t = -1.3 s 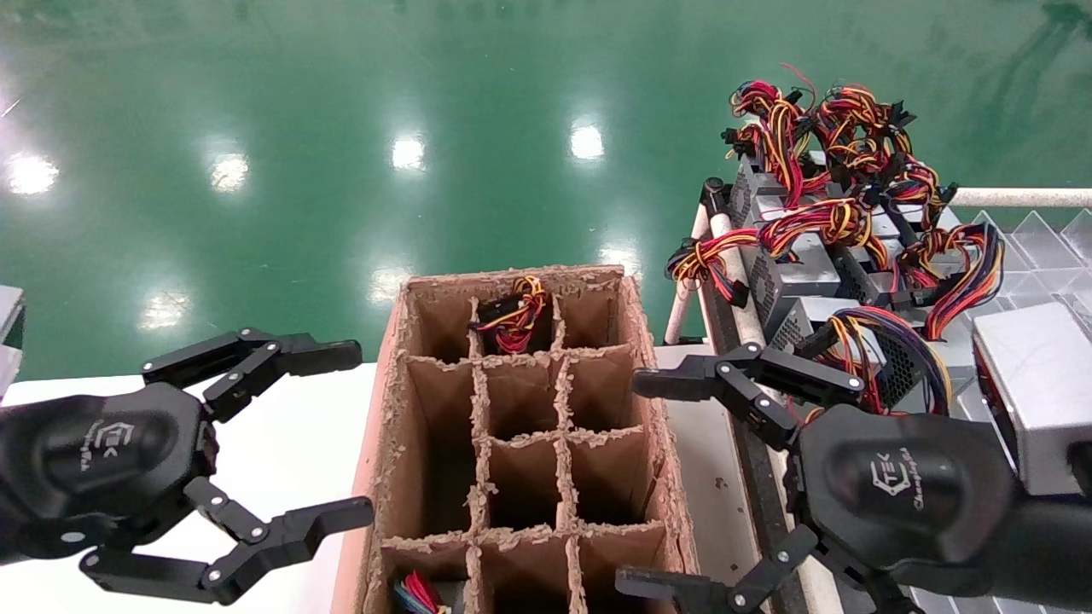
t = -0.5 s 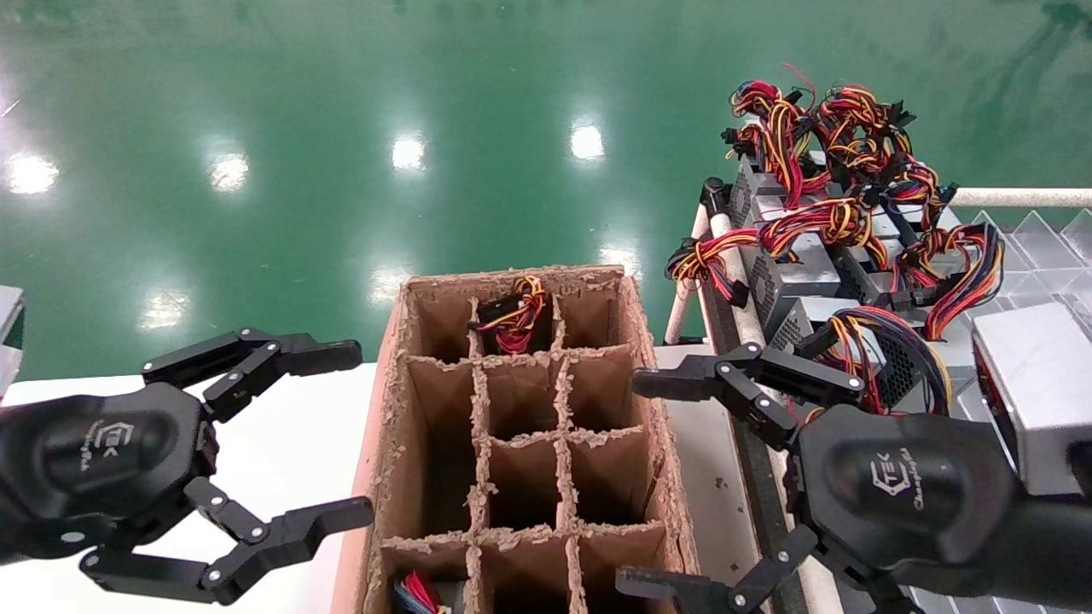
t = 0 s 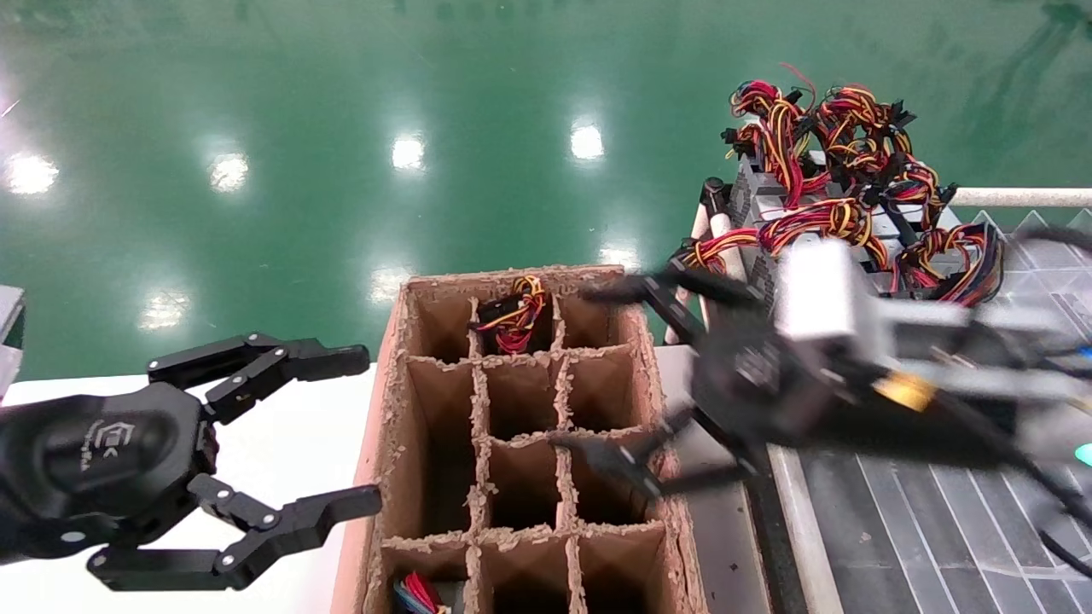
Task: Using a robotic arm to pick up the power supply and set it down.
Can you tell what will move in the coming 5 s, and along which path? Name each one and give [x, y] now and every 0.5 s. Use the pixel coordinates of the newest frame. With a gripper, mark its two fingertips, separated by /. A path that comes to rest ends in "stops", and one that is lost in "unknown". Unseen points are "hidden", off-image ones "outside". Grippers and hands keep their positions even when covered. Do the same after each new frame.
grey power supply with coloured cables: [519, 348] [519, 348] [519, 348] [519, 348] [519, 348] [519, 348] [524, 337] [530, 280] [658, 230] [817, 184] [931, 191]
robot's left gripper: [372, 495]/[364, 355] [387, 462]/[381, 375] [394, 430]/[391, 401] [394, 419]/[393, 411] stops
robot's right gripper: [571, 415]/[592, 310] [523, 338]/[522, 253] [535, 317]/[519, 244] [532, 319]/[514, 265] [536, 317]/[527, 292] [547, 307]/[545, 301] [539, 241]/[538, 237] [548, 101]/[548, 96] outside outside outside

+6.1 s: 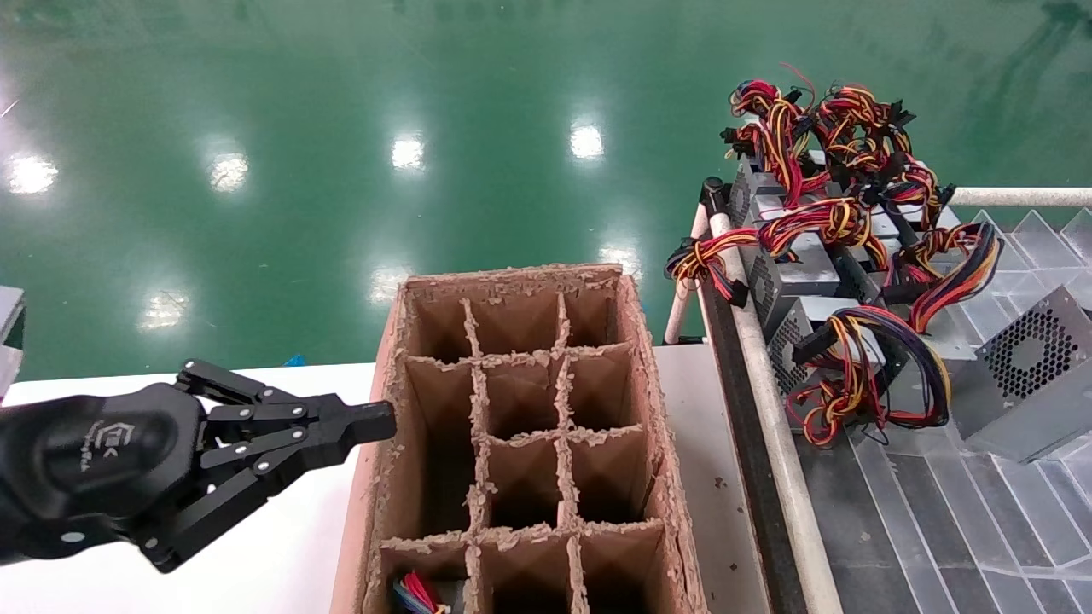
grey power supply with coloured cables: [1034, 375] [1025, 339] [1016, 302] [1007, 266] [1020, 319] [1028, 342] [1035, 359] [1031, 387] [1006, 359] [992, 344] [994, 345]
robot's right gripper: outside outside outside outside outside outside outside outside outside [1063, 175]/[1065, 171] [1058, 177]/[1063, 164]

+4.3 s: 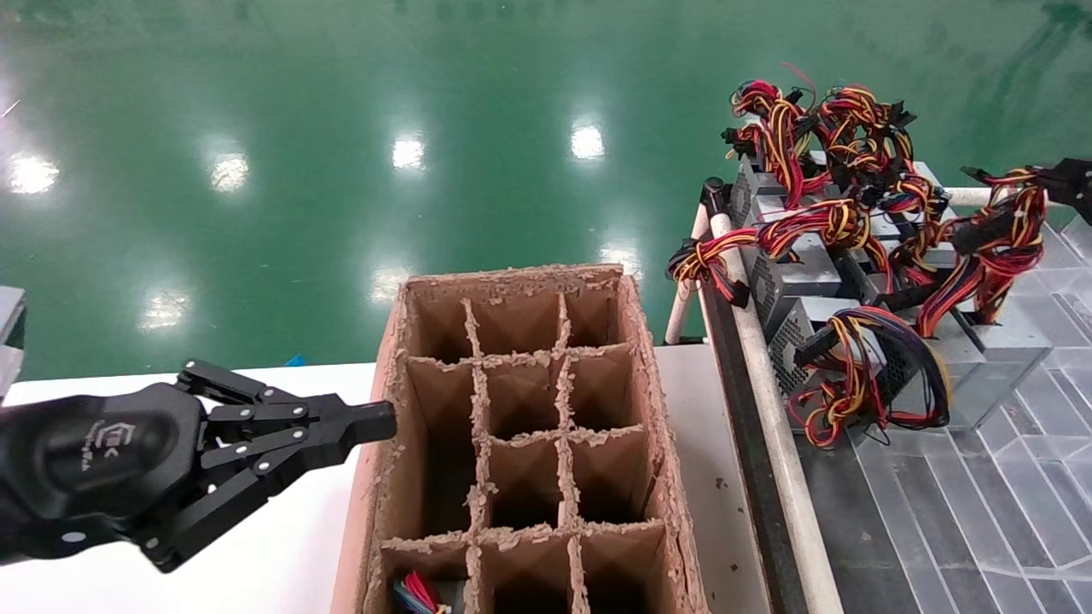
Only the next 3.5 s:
robot's left gripper: [394, 418]/[393, 411] [394, 418]/[393, 411] [394, 418]/[393, 411] [394, 418]/[393, 411] [394, 418]/[393, 411] [394, 426]/[392, 404] [389, 456]/[383, 379] [377, 487]/[369, 359]
robot's right gripper: [1076, 172]/[1078, 167] [1061, 174]/[1063, 167] [1025, 201]/[1034, 172] [949, 221]/[968, 156] [844, 298]/[868, 214] [751, 373]/[775, 281] [683, 448]/[703, 341] [652, 529]/[664, 391]

